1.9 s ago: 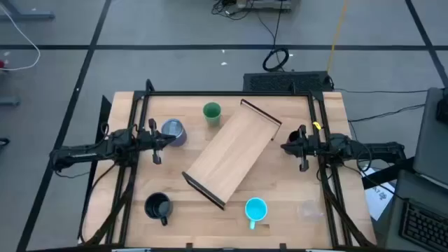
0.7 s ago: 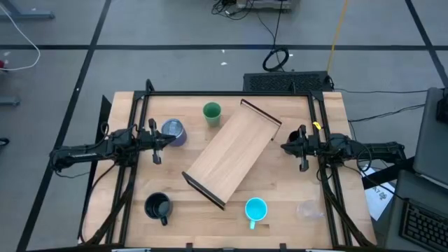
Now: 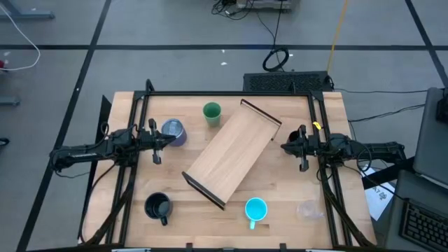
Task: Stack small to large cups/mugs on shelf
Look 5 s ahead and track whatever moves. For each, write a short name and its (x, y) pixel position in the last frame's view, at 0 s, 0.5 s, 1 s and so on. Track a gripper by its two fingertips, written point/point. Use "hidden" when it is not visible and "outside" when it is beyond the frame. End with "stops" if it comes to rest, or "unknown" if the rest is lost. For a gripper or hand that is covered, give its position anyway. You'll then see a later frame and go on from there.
robot's right gripper: (280, 147)/(280, 147) (280, 147)/(280, 147) (280, 147)/(280, 147) (280, 147)/(280, 147) (280, 147)/(280, 147) (280, 147)/(280, 147) (281, 146)/(281, 146) (283, 137)/(283, 137) (284, 135)/(284, 135) (297, 141)/(298, 140) (298, 146)/(302, 139)

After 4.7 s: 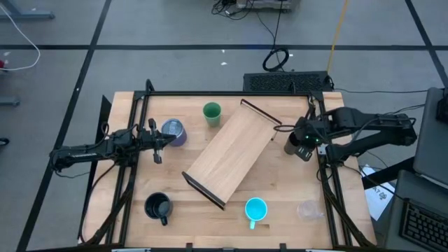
dark brown cup: (293, 143) (293, 143) (293, 143) (293, 143) (293, 143) (293, 143) (293, 143) (294, 143) (295, 143) (290, 141) (278, 138)
robot's right gripper: (300, 144)/(302, 140) (296, 147)/(300, 139) (293, 148)/(296, 139) (294, 150)/(296, 141) (294, 150)/(296, 142) (295, 149)/(297, 142) (294, 148)/(296, 142) (297, 148)/(297, 147) (297, 149)/(297, 149) (296, 149)/(296, 149) (287, 150)/(287, 150)

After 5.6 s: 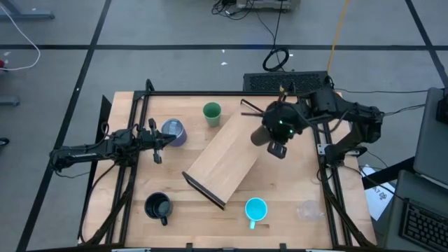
dark brown cup: (263, 134) (261, 125) stops
robot's left gripper: (176, 137)/(177, 138) (176, 137)/(177, 138) (176, 137)/(177, 138) (176, 137)/(177, 138) (176, 137)/(177, 138) (176, 137)/(177, 138) (176, 137)/(177, 138) (176, 137)/(177, 138) (175, 135)/(175, 136) (182, 131)/(183, 132) (202, 125)/(202, 127)
robot's right gripper: (268, 138)/(268, 138) (262, 128)/(262, 128) (263, 128)/(263, 128) (263, 128)/(263, 128) (264, 129)/(265, 127) (264, 131)/(267, 124) (272, 130)/(276, 119) (272, 126)/(275, 115) (273, 143)/(277, 131) (273, 160)/(276, 149) (276, 166)/(279, 155)

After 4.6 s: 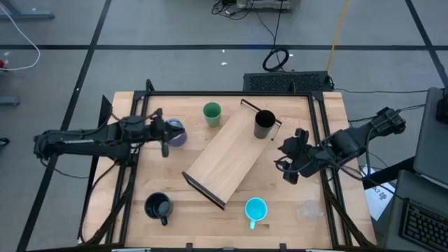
robot's left gripper: (186, 129)/(186, 131) (207, 126)/(207, 127) (236, 127)/(236, 129) (249, 126)/(249, 127) (252, 125)/(252, 126) (253, 124)/(253, 126) (254, 124)/(254, 125) (225, 125)/(225, 126) (199, 141)/(199, 142) (191, 151)/(191, 152) (189, 150)/(189, 151)
robot's right gripper: (274, 161)/(278, 150) (276, 166)/(279, 155) (276, 162)/(280, 152) (277, 152)/(282, 142) (275, 152)/(279, 141) (274, 152)/(278, 141) (274, 152)/(278, 141) (267, 153)/(272, 143) (254, 157)/(259, 147) (253, 159)/(257, 149) (253, 166)/(257, 156)

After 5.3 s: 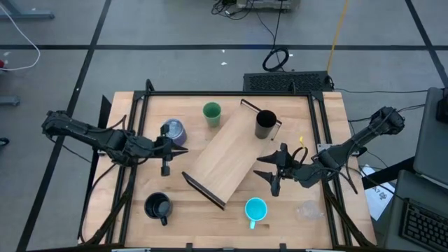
robot's right gripper: (254, 170)/(257, 159) (254, 178)/(256, 167) (252, 191)/(255, 179) (254, 193)/(258, 183) (260, 195)/(265, 185) (258, 220)/(261, 209) (261, 223)/(261, 211) (261, 223)/(262, 215) (262, 223)/(261, 215) stops

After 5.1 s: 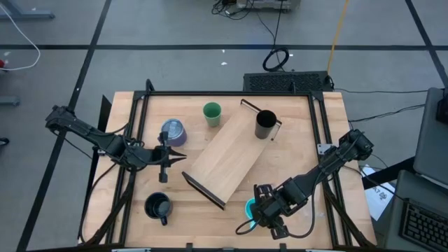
turquoise mug: (255, 211) (255, 211) (255, 211) (256, 211) (257, 210) (257, 208) (258, 207) (258, 204) (260, 182) (258, 165) (255, 155)
robot's right gripper: (265, 223)/(262, 214) (266, 223)/(261, 213) (264, 224)/(259, 215) (263, 220)/(261, 217) (262, 219)/(262, 218) (262, 219)/(262, 219) (260, 217)/(260, 217) (262, 210)/(262, 210) (267, 189)/(267, 189) (262, 169)/(262, 169) (255, 154)/(255, 154)

